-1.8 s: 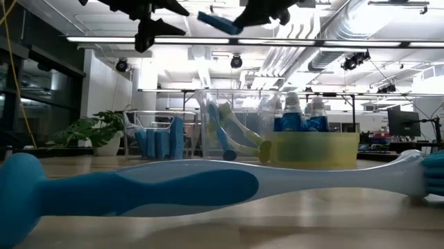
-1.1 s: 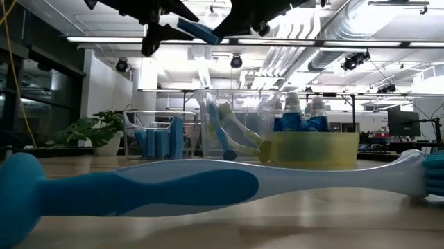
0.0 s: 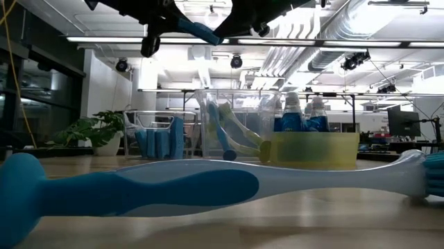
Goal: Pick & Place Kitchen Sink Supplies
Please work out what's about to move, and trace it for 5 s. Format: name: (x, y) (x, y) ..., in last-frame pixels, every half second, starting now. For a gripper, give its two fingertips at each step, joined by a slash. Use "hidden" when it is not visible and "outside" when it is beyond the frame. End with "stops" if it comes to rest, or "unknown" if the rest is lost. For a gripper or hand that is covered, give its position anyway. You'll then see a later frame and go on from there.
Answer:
blue sponge: (201, 33) (192, 48) (177, 68) (166, 82) (173, 86) (181, 102) (182, 113) (181, 118) (180, 142) (181, 144) (182, 145)
robot's left gripper: (195, 30)/(195, 30) (191, 37)/(191, 37) (173, 66)/(173, 66) (161, 72)/(162, 72) (172, 78)/(173, 78) (178, 93)/(179, 93) (180, 105)/(180, 105) (179, 108)/(179, 108) (176, 108)/(182, 107) (176, 101)/(182, 100) (179, 55)/(185, 52)
robot's right gripper: (214, 35)/(215, 35) (231, 22)/(240, 29) (257, 22)/(265, 31) (259, 25)/(267, 34) (258, 25)/(267, 34) (258, 25)/(267, 34) (259, 25)/(268, 35) (259, 25)/(268, 35) (259, 25)/(267, 35) (259, 25)/(267, 36) outside/(270, 15)

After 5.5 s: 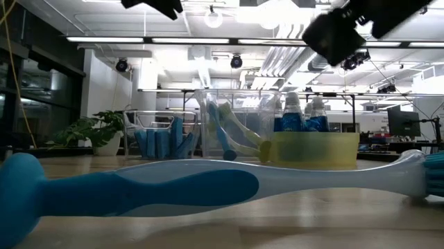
blue and white dish brush: (225, 188) (225, 188) (227, 188) (233, 188) (239, 188) (275, 164) (294, 82) (267, 37) (244, 62) (236, 81) (237, 94)
robot's left gripper: (176, 20)/(181, 15) outside outside (106, 7)/outside (116, 13)/outside (122, 43)/(115, 33) (116, 34)/(110, 27) (113, 38)/(111, 35) (114, 38)/(114, 38) stops
robot's right gripper: (371, 36)/(331, 63) (436, 83)/(355, 112) (432, 149)/(355, 161) outside/(382, 189) outside/(387, 206) (439, 211)/(415, 209) (344, 83)/(339, 91) (271, 37)/(273, 43) (245, 63)/(247, 67) (231, 88)/(234, 91) (241, 98)/(245, 101)

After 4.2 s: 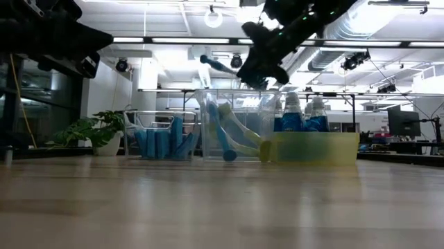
blue and white dish brush: (235, 73) (237, 86) (238, 99) (231, 124) (228, 133) stops
robot's right gripper: (238, 75)/(241, 78) (231, 90)/(235, 93) (243, 99)/(247, 101) (238, 94)/(248, 100) (260, 25)/(265, 35) outside (331, 9)/(325, 23) (352, 16)/(342, 32) (346, 55)/(339, 66) (348, 75)/(342, 86) (348, 75)/(342, 86)

